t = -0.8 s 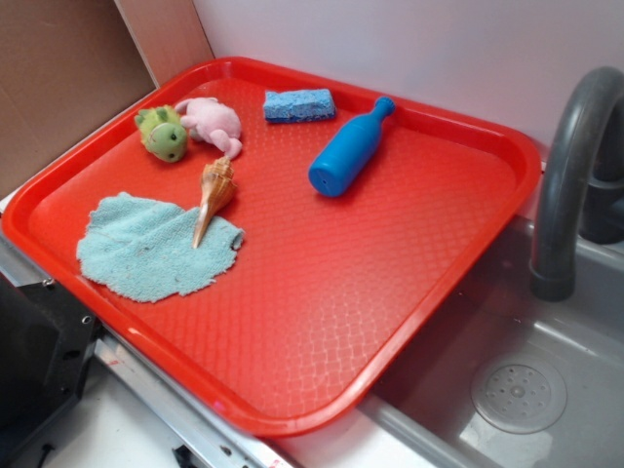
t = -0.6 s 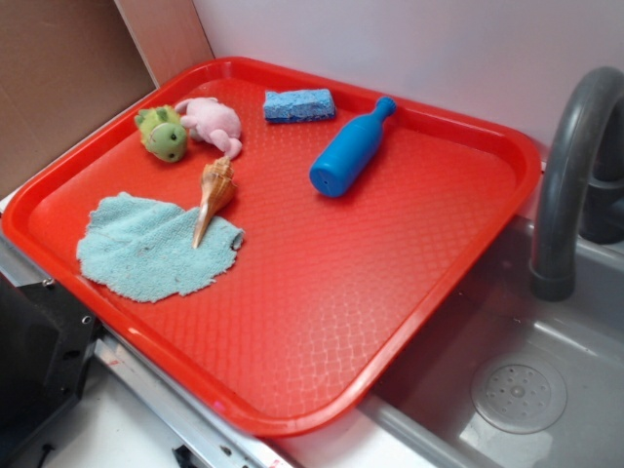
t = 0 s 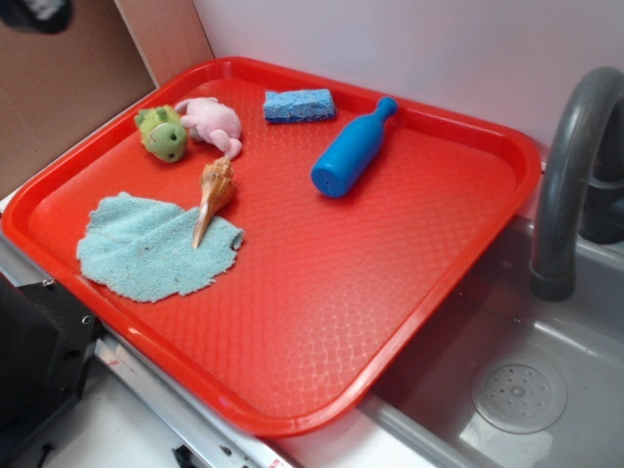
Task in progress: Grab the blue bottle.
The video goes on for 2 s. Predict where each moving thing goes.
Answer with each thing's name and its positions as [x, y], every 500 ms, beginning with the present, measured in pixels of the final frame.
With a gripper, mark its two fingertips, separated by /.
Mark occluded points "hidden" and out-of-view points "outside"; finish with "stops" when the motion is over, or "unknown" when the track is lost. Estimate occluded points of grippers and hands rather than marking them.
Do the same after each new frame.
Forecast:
robot's right gripper: [29, 28]/[89, 34] [190, 73]/[260, 70] [304, 122]/[369, 124] [333, 165]/[395, 178] [340, 175]/[387, 187]

